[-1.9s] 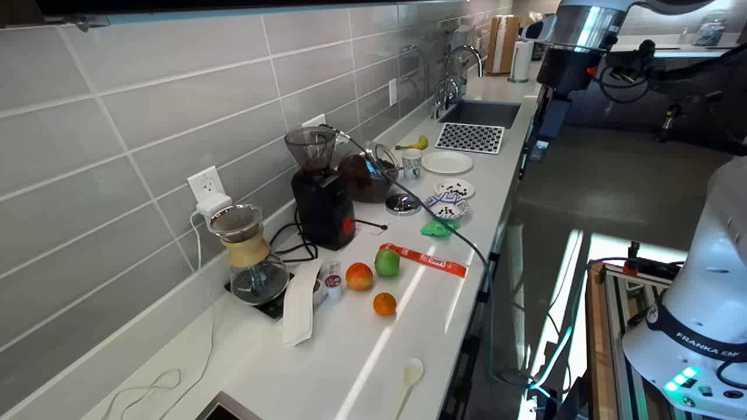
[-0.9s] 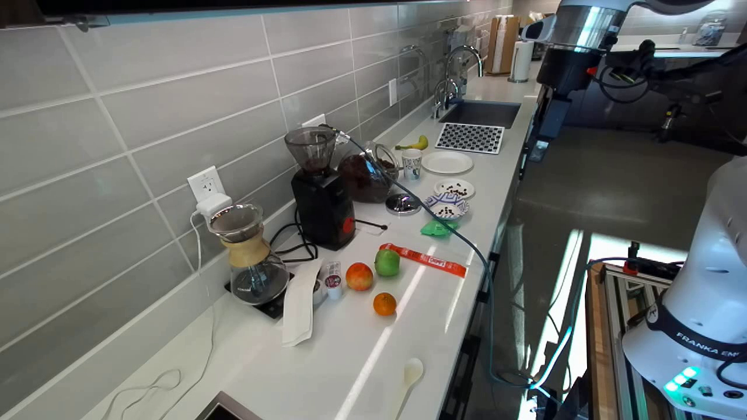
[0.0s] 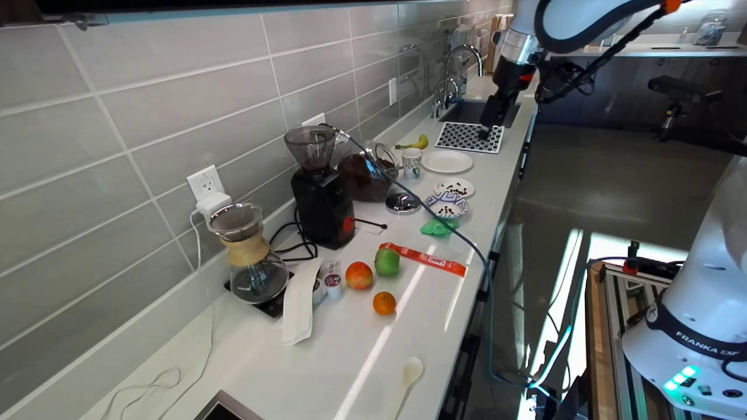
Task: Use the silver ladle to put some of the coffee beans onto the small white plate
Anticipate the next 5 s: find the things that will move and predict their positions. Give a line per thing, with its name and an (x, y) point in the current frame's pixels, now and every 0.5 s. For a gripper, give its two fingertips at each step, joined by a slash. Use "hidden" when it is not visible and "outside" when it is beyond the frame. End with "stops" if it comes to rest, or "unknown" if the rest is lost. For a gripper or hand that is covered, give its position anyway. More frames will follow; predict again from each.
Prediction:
gripper: (496, 126)/(483, 140) (462, 135)/(451, 153) (463, 131)/(452, 148) (462, 131)/(451, 148) (435, 123)/(425, 143) (418, 129)/(413, 152) (414, 140)/(408, 164) (418, 148)/(411, 172) (414, 148)/(407, 172) (411, 150)/(405, 173) (406, 151)/(402, 175)

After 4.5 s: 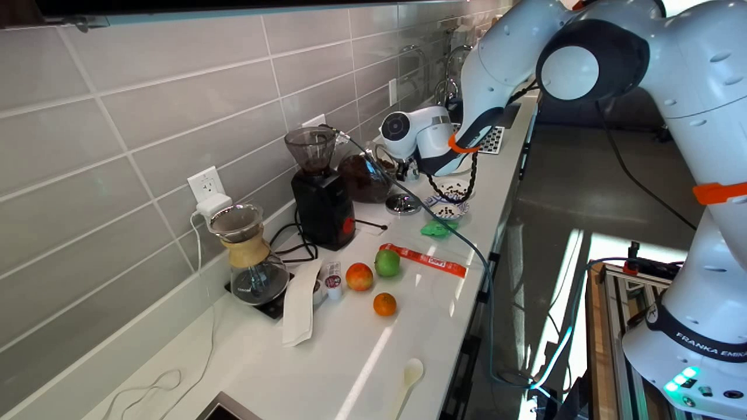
gripper: (410, 150)/(405, 174) (406, 151)/(402, 175) (404, 153)/(401, 174) (403, 159)/(401, 170) (402, 166)/(401, 167) (402, 165)/(402, 166) (398, 161)/(398, 162) (400, 159)/(400, 160) (402, 164)/(402, 165) stops

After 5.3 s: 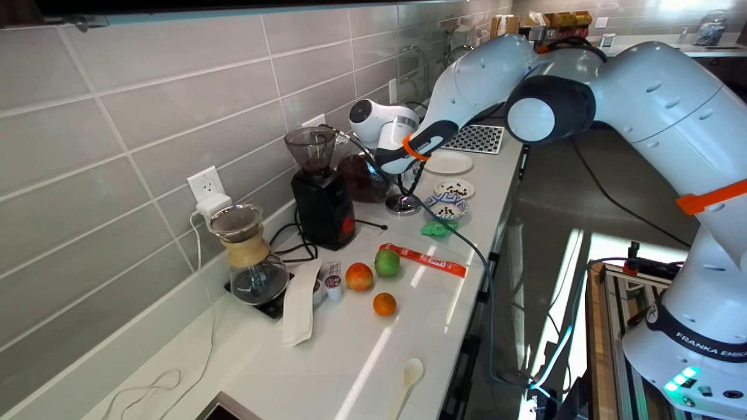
gripper: (395, 165)/(395, 166) (394, 162)/(395, 163) (396, 162)/(396, 163) (397, 165)/(397, 167) (399, 168)/(399, 169) (401, 167)/(400, 168) (399, 159)/(399, 160) (414, 158)/(414, 159) (433, 164)/(433, 165) (453, 170)/(453, 171) (466, 172)/(466, 174)

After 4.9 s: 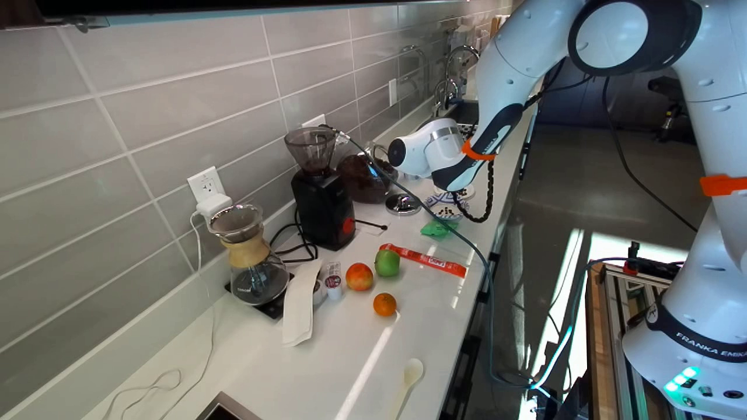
gripper: (464, 172)/(464, 173) (471, 174)/(470, 175) (473, 182)/(472, 183) stops

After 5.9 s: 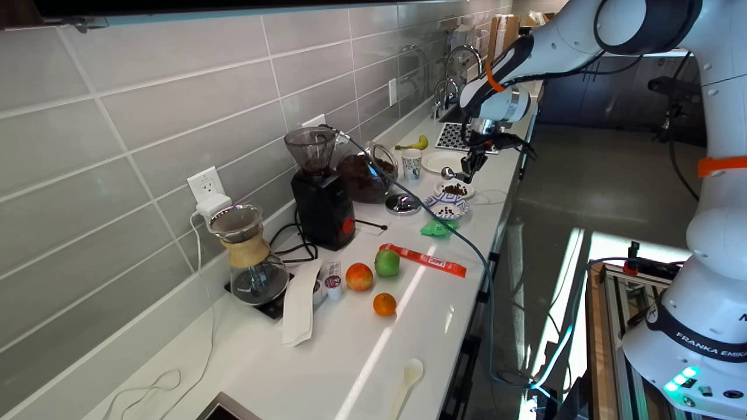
silver ladle: (454, 174) (455, 173) (455, 172) (448, 172) (438, 165) (428, 153) (416, 148) (405, 154) (398, 157) hidden hidden
gripper: (468, 183)/(468, 183) (466, 181)/(466, 182) (469, 181)/(468, 181) (462, 180)/(462, 181) (452, 175)/(452, 176) (442, 151)/(442, 152) (431, 148)/(431, 149) (420, 153)/(421, 154) (413, 153)/(413, 154) (404, 156)/(405, 156) (398, 159)/(398, 159)

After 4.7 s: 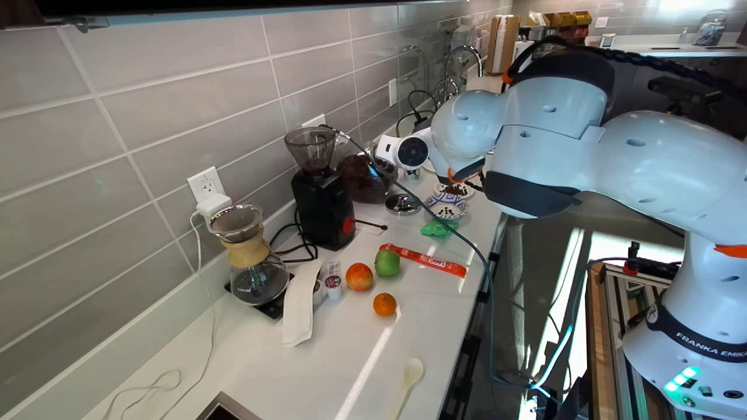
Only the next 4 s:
gripper: (402, 157)/(402, 158) (397, 160)/(397, 161) (393, 152)/(398, 165) (395, 147)/(404, 169) (403, 146)/(412, 169) (423, 141)/(429, 165) (445, 140)/(445, 164) (460, 149)/(454, 170) (465, 158)/(454, 174)

